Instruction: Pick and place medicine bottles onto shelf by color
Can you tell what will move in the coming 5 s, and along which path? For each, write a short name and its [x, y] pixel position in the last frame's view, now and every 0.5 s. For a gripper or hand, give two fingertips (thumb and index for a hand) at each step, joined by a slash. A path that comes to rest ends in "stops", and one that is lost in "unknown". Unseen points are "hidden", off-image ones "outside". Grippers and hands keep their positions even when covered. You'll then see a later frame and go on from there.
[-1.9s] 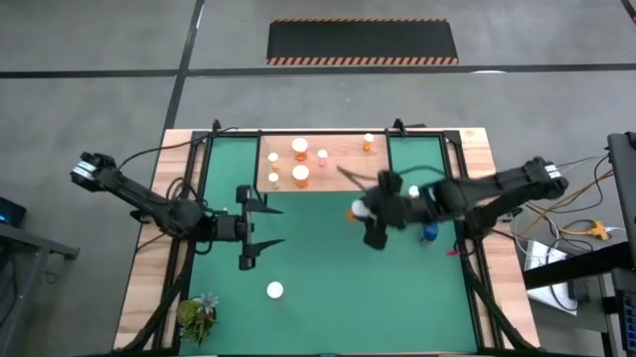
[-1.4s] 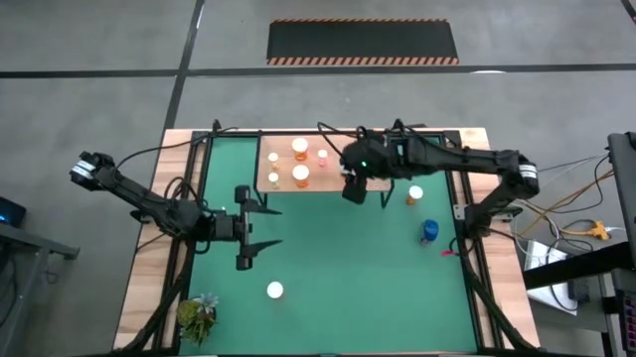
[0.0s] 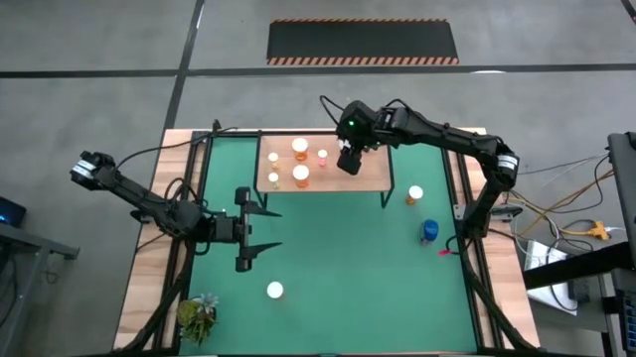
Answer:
robot's left gripper: [281, 217]/[281, 241] [281, 217]/[281, 241] [281, 217]/[281, 241] [281, 217]/[281, 241] [281, 217]/[281, 241] [284, 226]/[282, 250] [287, 277]/[279, 300] [259, 295]/[258, 314] [265, 289]/[266, 308] [266, 290]/[268, 309] [270, 294]/[270, 313]
robot's right gripper: [341, 150]/[346, 139] [340, 152]/[348, 138] [337, 143]/[344, 131] [333, 183]/[335, 176] [351, 220]/[351, 217] [354, 243]/[354, 242] [326, 274]/[326, 272] [315, 294]/[313, 280] [292, 301]/[291, 279] [275, 300]/[274, 279] [275, 294]/[274, 282]

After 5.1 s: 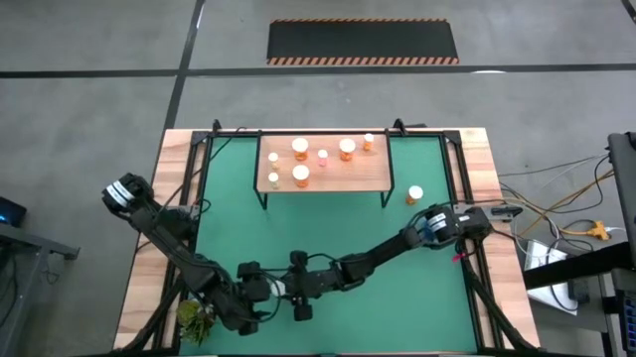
large orange pill bottle with white cap: [278, 289] [296, 285] [316, 253] [334, 213] [343, 178] [346, 173] stops
robot's left gripper: [270, 294]/[270, 313] [273, 272]/[272, 293] [272, 239]/[276, 260] [273, 237]/[278, 257] [268, 230]/[273, 250] stops
robot's right gripper: [276, 294]/[276, 282] [293, 293]/[291, 280] [316, 272]/[318, 258] [325, 212]/[334, 201] [337, 177]/[348, 169] [341, 172]/[351, 165] stops

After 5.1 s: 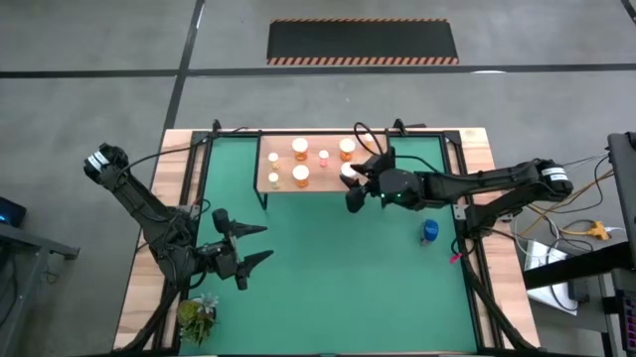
robot's right gripper: [340, 175]/[349, 167] [338, 202]/[340, 195] [376, 213]/[379, 209] [405, 210]/[408, 208] [386, 183]/[392, 172] [366, 146]/[369, 132] [369, 142]/[372, 129] [365, 146]/[368, 133] [365, 143]/[367, 136] [364, 136]/[366, 130] [360, 138]/[362, 132]

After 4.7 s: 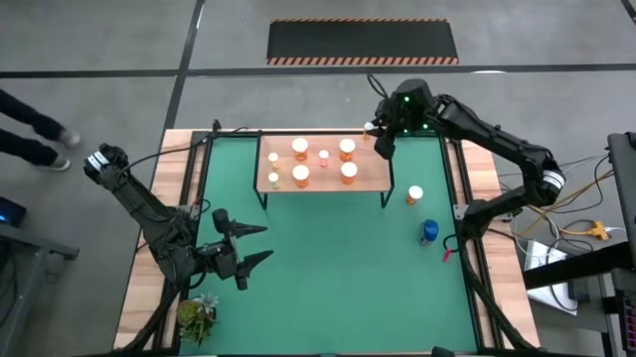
small orange pill bottle with white cap: [368, 131] [355, 150] [327, 169] [325, 173] stops
human hand: outside outside outside outside outside outside outside [68, 48]/[70, 61] [79, 119]/[73, 133] [94, 222]/[78, 238] [101, 319]/[85, 339]
robot's right gripper: [365, 131]/[367, 126] [353, 150]/[354, 144] [325, 169]/[328, 163] [320, 175]/[322, 169] [320, 177]/[323, 171] [320, 178]/[323, 171] [321, 178]/[325, 169] [321, 170]/[324, 162] [322, 171]/[322, 171] stops

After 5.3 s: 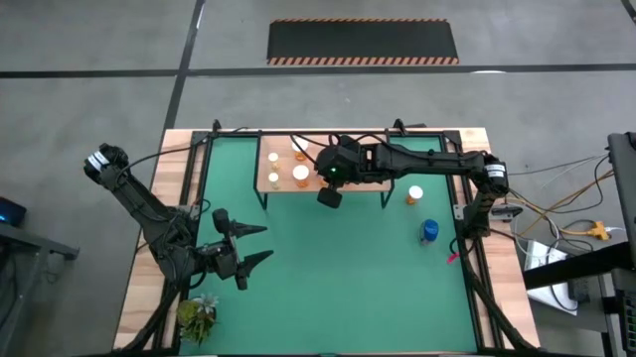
blue-capped bottle: [428, 232] [428, 232] [428, 232] [428, 232] [428, 232] [428, 232] [422, 233] [412, 235] [402, 238] [380, 216] [375, 198]
robot's right gripper: [323, 171]/[323, 171] [331, 168]/[331, 168] [370, 187]/[370, 187] [409, 212]/[409, 212] [428, 230]/[433, 228] [424, 233]/[440, 227] [422, 235]/[437, 229] [424, 238]/[434, 234] [408, 250]/[412, 241] [389, 225]/[387, 212] [370, 199]/[368, 187]

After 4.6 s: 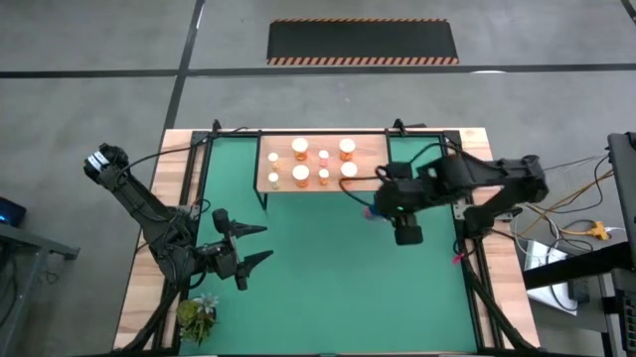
blue-capped bottle: [376, 209] [375, 196] [374, 182] [375, 177] stops
robot's right gripper: [386, 218]/[384, 205] [370, 195]/[368, 183] [379, 185]/[377, 174] [382, 181]/[380, 170] [380, 176]/[378, 165] [378, 178]/[376, 168] [377, 178]/[374, 163] [378, 178]/[375, 163] [379, 177]/[377, 161] [379, 163]/[385, 150] [407, 157]/[417, 150]

